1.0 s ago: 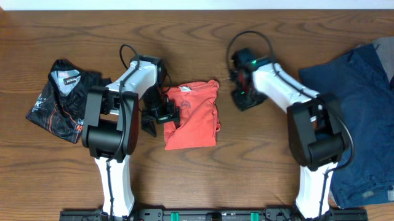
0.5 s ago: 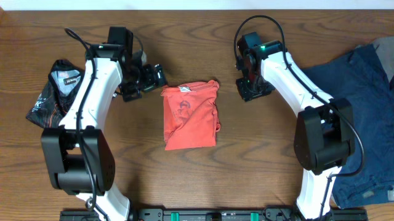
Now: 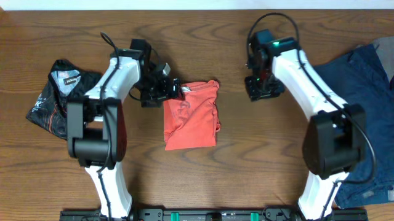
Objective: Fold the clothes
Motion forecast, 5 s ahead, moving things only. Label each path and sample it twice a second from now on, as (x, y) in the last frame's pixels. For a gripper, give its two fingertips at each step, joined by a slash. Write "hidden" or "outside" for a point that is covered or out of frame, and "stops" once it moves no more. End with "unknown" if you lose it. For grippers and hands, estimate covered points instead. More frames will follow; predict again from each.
red folded t-shirt: (191, 115) (150, 104) (110, 93) (83, 88) (77, 92) (71, 95) stops
robot's left gripper: (162, 106)/(185, 100) (170, 97)/(171, 96) (79, 64)/(80, 63) (46, 95)/(54, 88) (47, 101)/(64, 78) (110, 87)/(133, 74) (144, 127)/(173, 125) (136, 124)/(168, 124) (115, 145)/(148, 146) (110, 153)/(144, 155) (110, 153)/(144, 155)
robot's right gripper: (254, 99)/(264, 97) (279, 92)/(290, 92) (290, 92)/(302, 93) (290, 92)/(302, 93) (289, 91)/(302, 92) (280, 87)/(308, 90) (280, 95)/(308, 104) (279, 117)/(307, 122) (291, 134)/(325, 133) (293, 139)/(328, 137) (293, 142)/(330, 139)

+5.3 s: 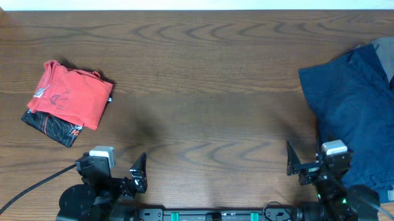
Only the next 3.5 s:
robot's left gripper: (110, 153)/(144, 155) (110, 153)/(144, 155) (110, 153)/(144, 155) (110, 153)/(144, 155) (105, 156)/(139, 154) (98, 132)/(128, 124) (100, 129)/(130, 122) (100, 129)/(130, 122)
robot's right gripper: (288, 141)/(325, 133) (282, 125)/(319, 116) (277, 128)/(311, 118) stops

